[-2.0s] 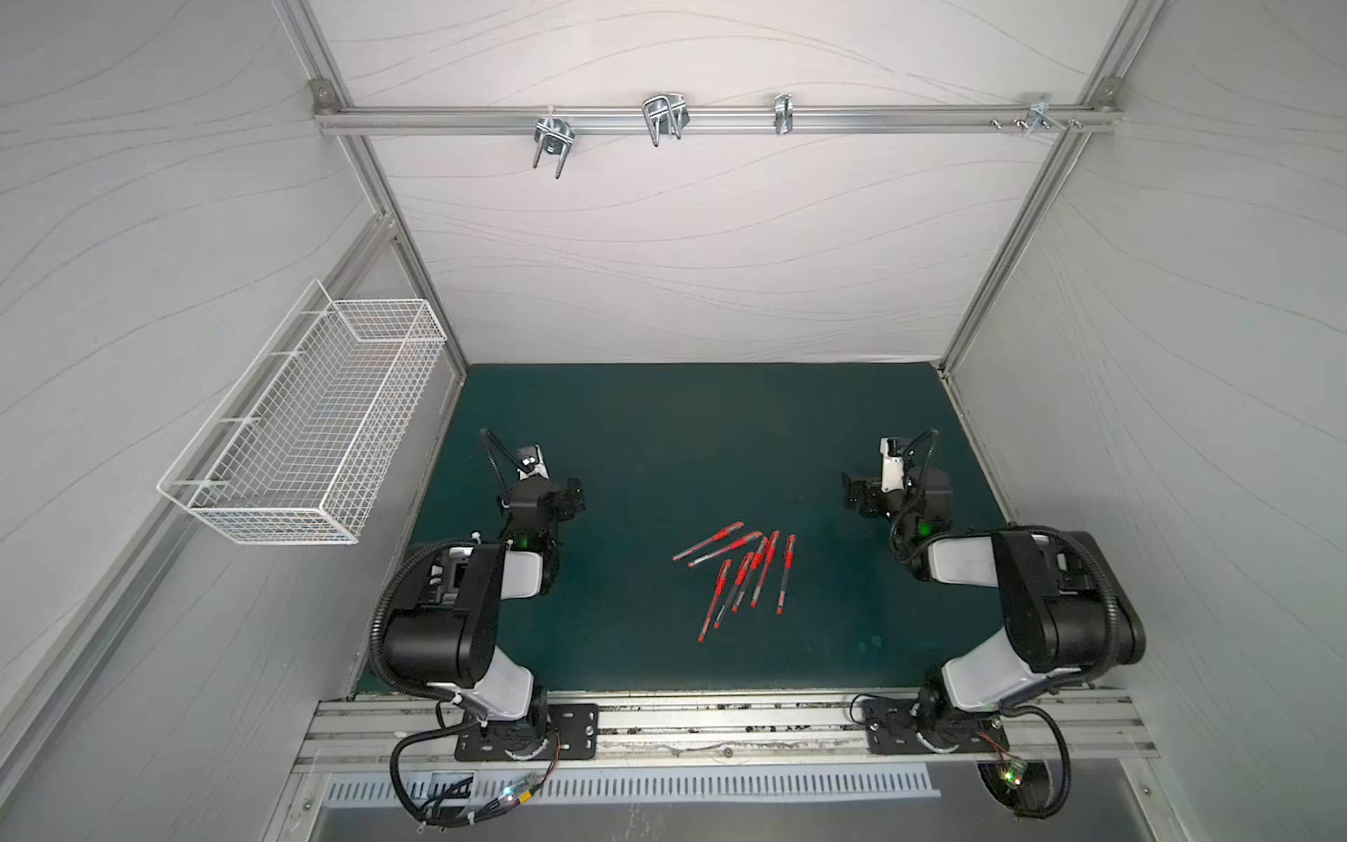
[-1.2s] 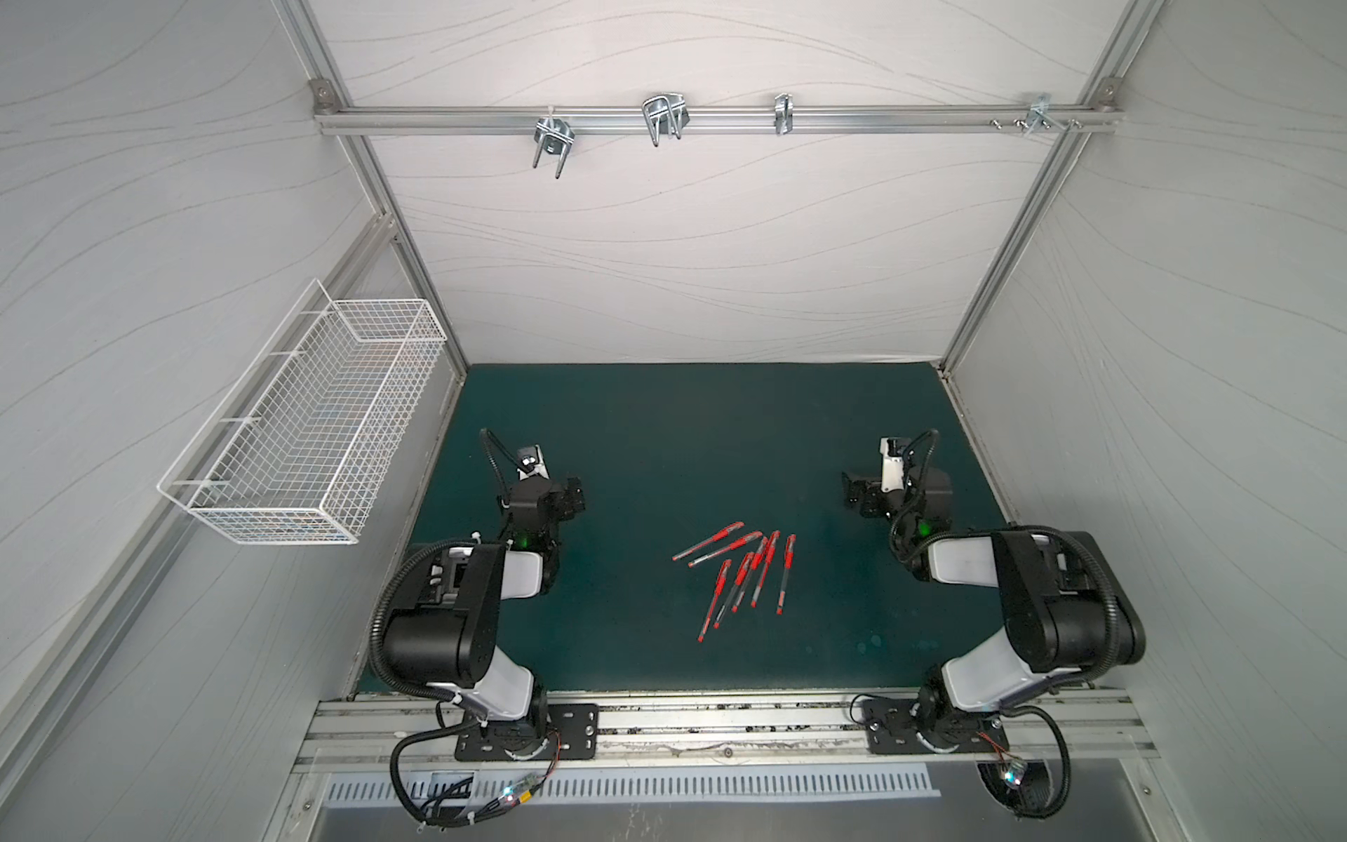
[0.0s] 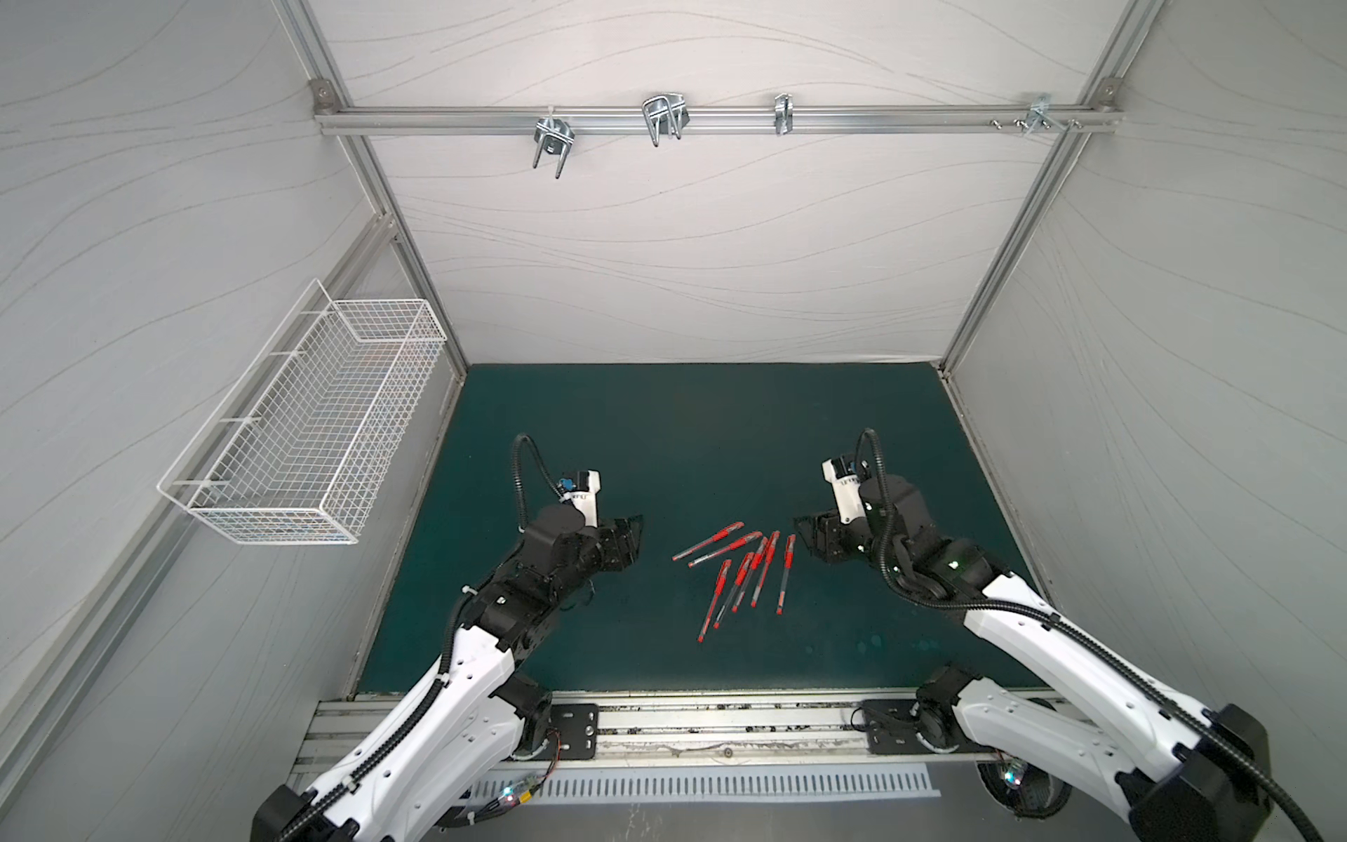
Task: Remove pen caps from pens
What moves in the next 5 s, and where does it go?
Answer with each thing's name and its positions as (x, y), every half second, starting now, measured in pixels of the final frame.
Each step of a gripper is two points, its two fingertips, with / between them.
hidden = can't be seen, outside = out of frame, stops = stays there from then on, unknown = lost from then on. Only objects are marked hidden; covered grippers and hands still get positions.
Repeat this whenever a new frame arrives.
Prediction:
red pen: (709, 541) (709, 541) (709, 541) (709, 541) (709, 541) (709, 541) (709, 539) (700, 511) (684, 491) (714, 509) (717, 511)
red pen cap: (737, 526) (737, 526) (737, 526) (737, 526) (737, 526) (737, 524) (735, 520) (717, 483) (688, 457) (720, 474) (725, 475)
left gripper: (640, 516)/(636, 539) (692, 533)/(684, 554) (700, 533)/(690, 554) (707, 533)/(697, 554) (703, 537)/(697, 558) (705, 539)/(711, 558) (709, 541)/(714, 549) (701, 510)/(704, 517) (688, 485)/(686, 494) (718, 497)/(716, 505) (722, 499)/(719, 507)
right gripper: (796, 518)/(802, 541) (798, 539)/(806, 558) (807, 534)/(816, 552) (817, 528)/(825, 545) (817, 528)/(825, 545) (817, 528)/(825, 545) (821, 526)/(829, 543) (802, 514)/(810, 530) (743, 515)/(751, 533) (720, 522)/(726, 541) (716, 525)/(721, 540)

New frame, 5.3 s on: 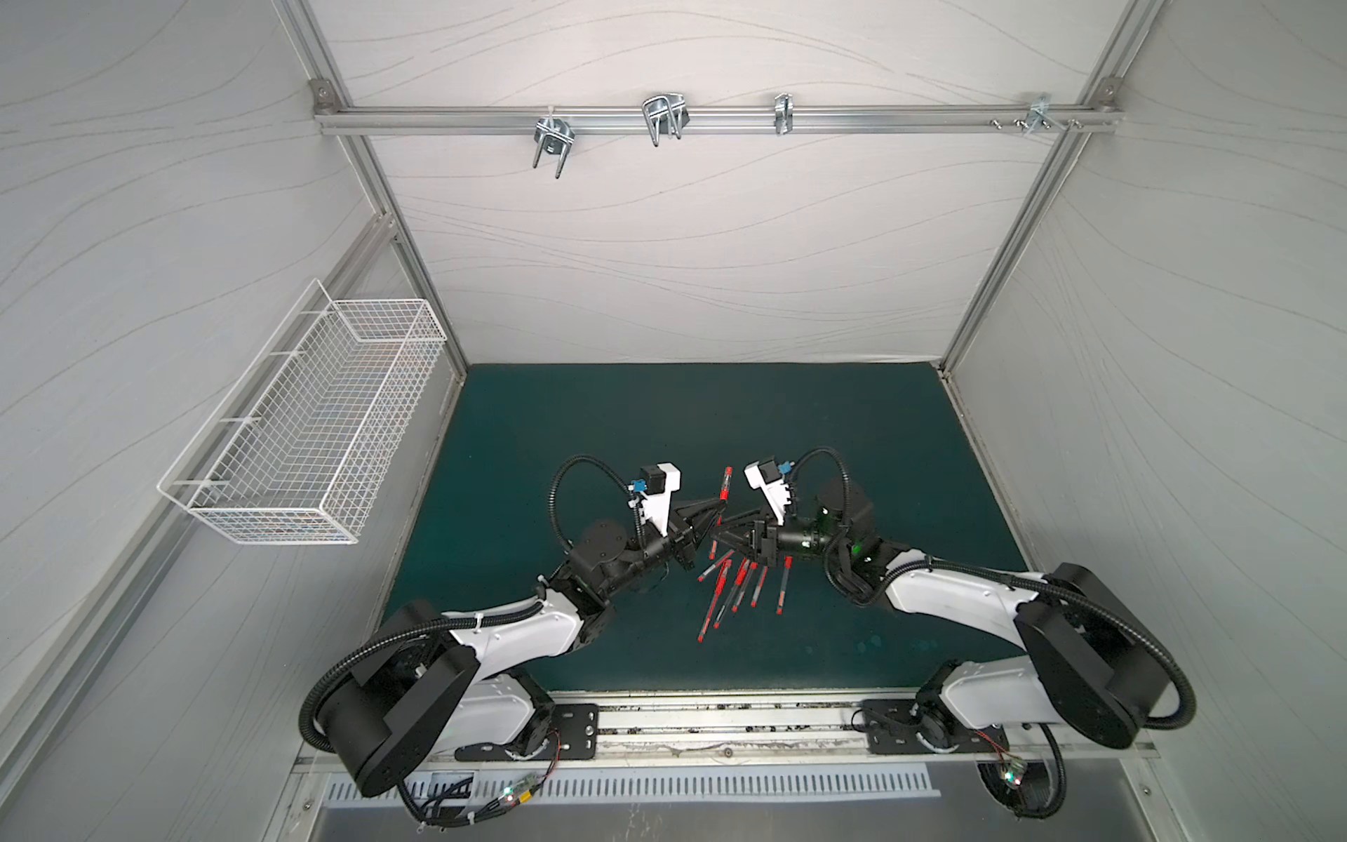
red pen: (720, 512) (726, 512) (737, 514) (730, 522) (725, 533) stops
red pen cap: (728, 476) (732, 474) (735, 476) (716, 486) (706, 499) (699, 509) (701, 507) (702, 501) stops
right gripper: (714, 526)/(718, 539) (722, 528)/(724, 537) (735, 526)/(737, 535) (730, 533)/(735, 541) (725, 541)/(729, 549) (720, 547)/(725, 556) (727, 541)/(734, 556) (737, 529)/(742, 552) (731, 522)/(736, 548) stops

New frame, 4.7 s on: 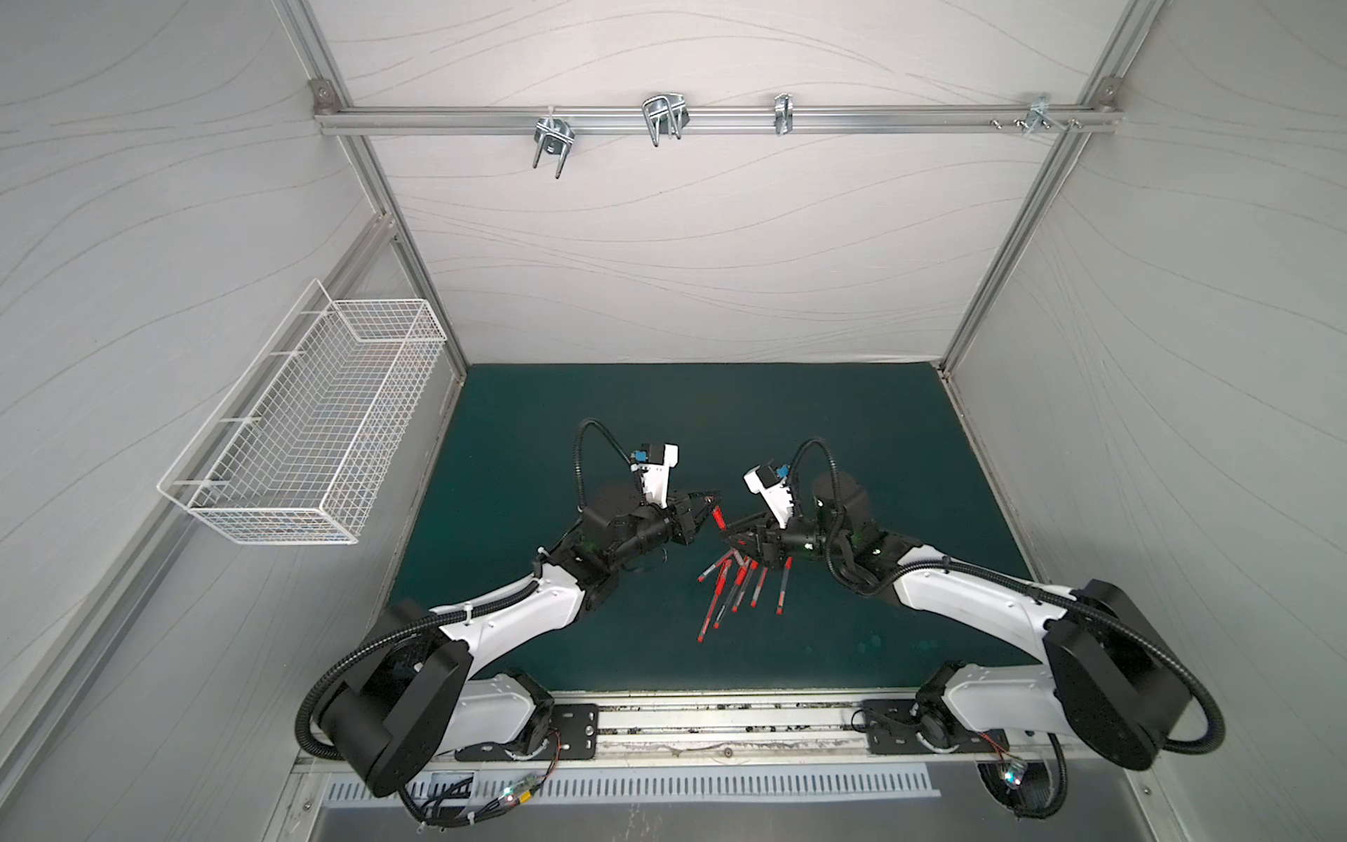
red pen cap: (711, 501) (711, 501) (711, 501) (711, 500) (709, 501) (704, 499) (702, 497) (701, 499) (695, 501) (695, 501) (680, 496)
left gripper: (716, 493)/(718, 501) (717, 493)/(719, 501) (718, 493)/(720, 501) (717, 493)/(719, 501) (713, 493)/(715, 501) (708, 491)/(710, 499) (704, 489)/(707, 497) (703, 490)/(705, 499) (695, 490)/(697, 499) (695, 490)/(697, 499) (678, 486)/(681, 494)

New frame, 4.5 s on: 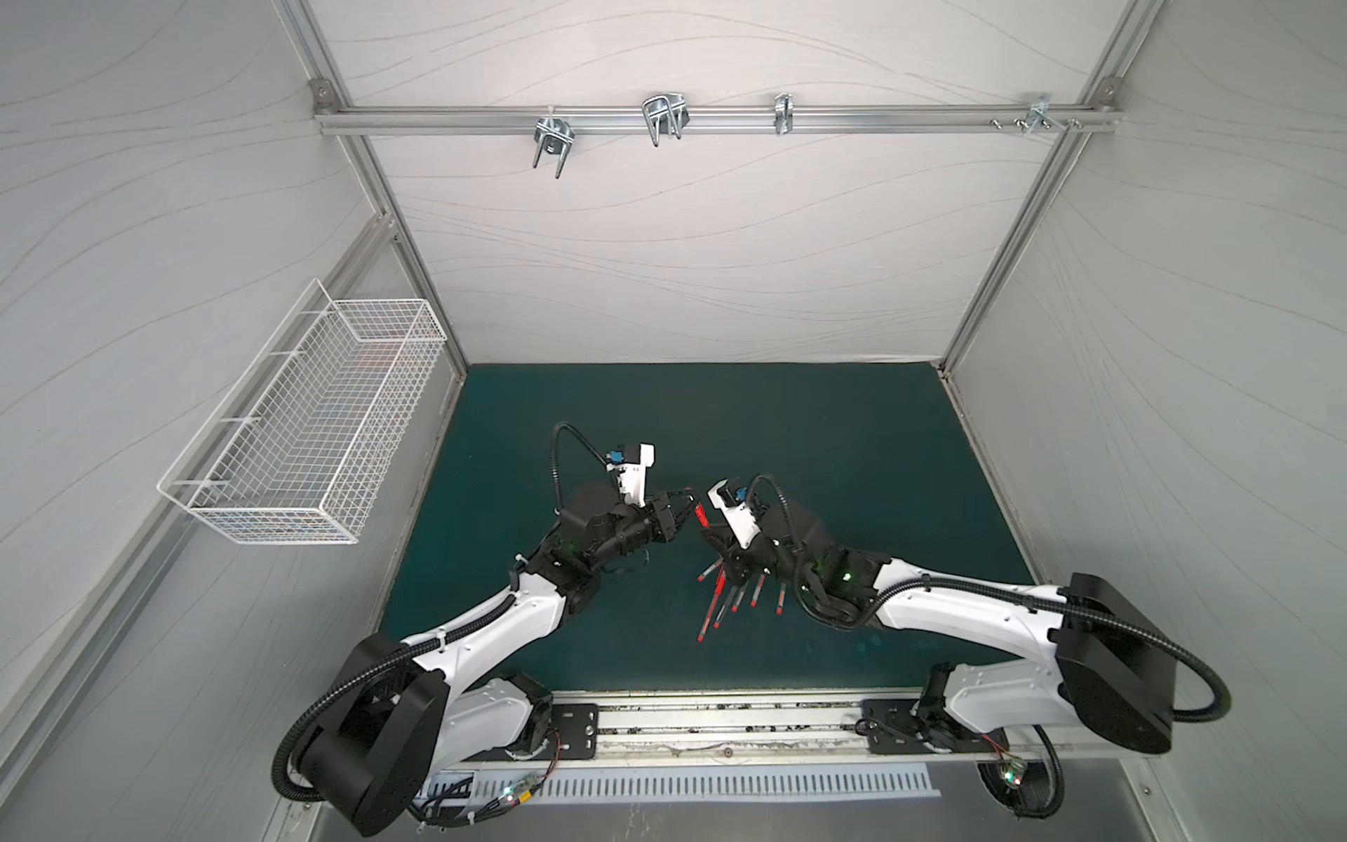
red pen: (711, 535) (717, 538) (723, 540) (798, 513) (852, 512) (850, 521) (825, 518) (815, 513) (804, 508) stops
red pen cap: (695, 501) (680, 496) (666, 491) hidden hidden hidden hidden hidden hidden hidden hidden
left gripper: (695, 490)/(697, 499) (678, 486)/(681, 494) (662, 481)/(666, 489) (628, 498)/(631, 507) (604, 510)/(607, 521) (598, 507)/(602, 524) (598, 499)/(602, 524) (634, 500)/(635, 525) (670, 501)/(669, 526) (685, 508)/(681, 533) (694, 516)/(687, 541)
right gripper: (707, 535)/(711, 543) (714, 538)/(718, 546) (721, 540)/(725, 549) (795, 520)/(798, 528) (849, 514)/(852, 524) (859, 516)/(864, 532) (855, 512)/(861, 535) (830, 512)/(835, 536) (805, 513)/(809, 537) (797, 511)/(806, 529) (794, 508)/(810, 520)

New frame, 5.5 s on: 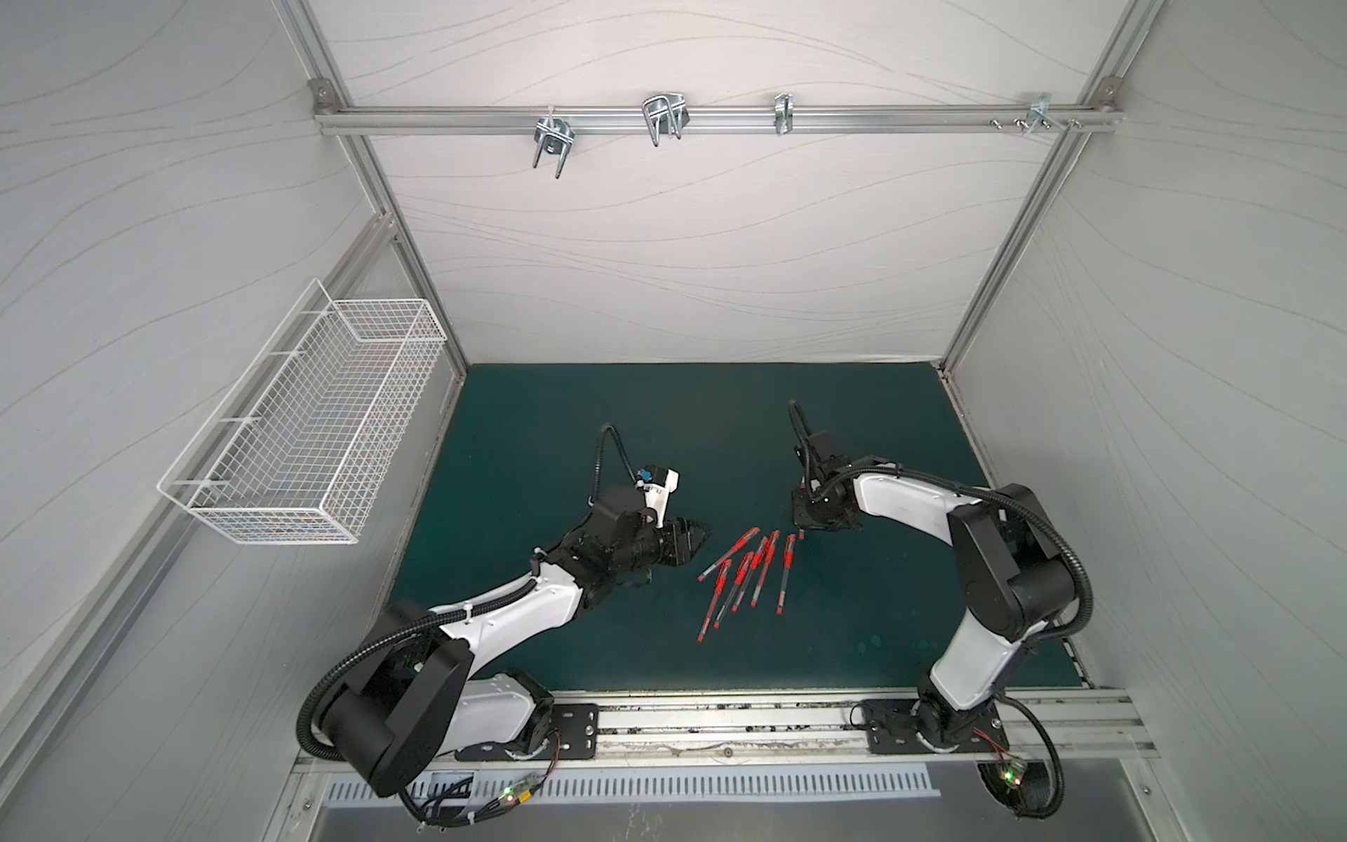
red pen: (802, 507) (822, 499) (859, 475) (859, 483) (859, 484) (859, 484) (859, 484) (859, 484) (859, 484) (859, 484) hidden
red pen: (785, 573) (785, 573) (785, 573) (785, 573) (785, 573) (785, 573) (785, 573) (786, 574) (793, 567) (802, 539) (770, 520)
right gripper: (796, 514)/(808, 518) (815, 509)/(824, 511) (852, 483)/(861, 485) (847, 484)/(857, 490) (818, 497)/(827, 516) (783, 573)/(794, 592) (779, 577)/(794, 592) (779, 585)/(792, 590) (791, 578)/(799, 580) (800, 551)/(808, 556) (770, 529)/(775, 537)

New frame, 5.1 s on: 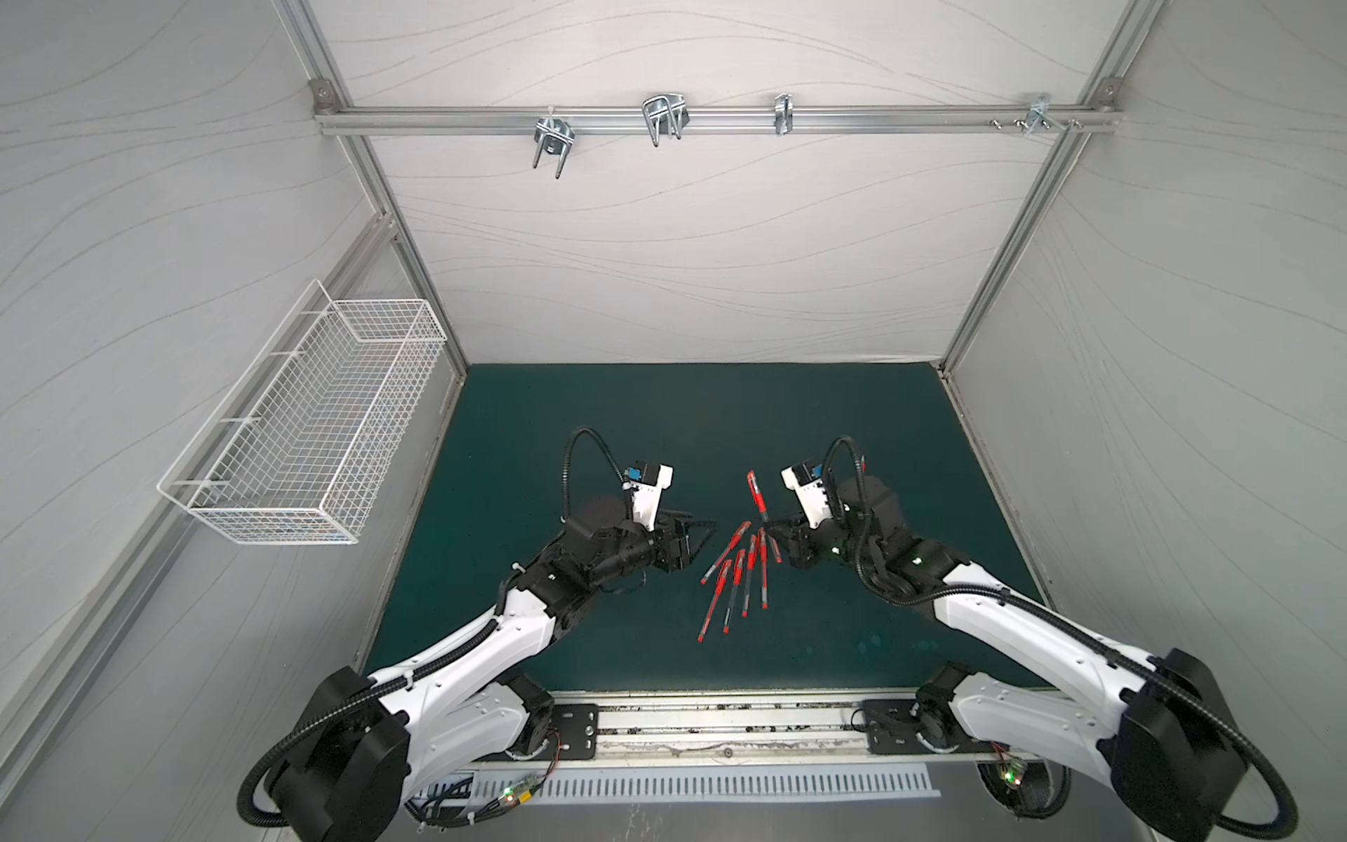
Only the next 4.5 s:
red pen: (766, 518) (742, 530) (729, 545) (724, 556) stops
right gripper: (766, 526)/(770, 535) (742, 537)/(748, 544) (729, 551)/(735, 557) stops

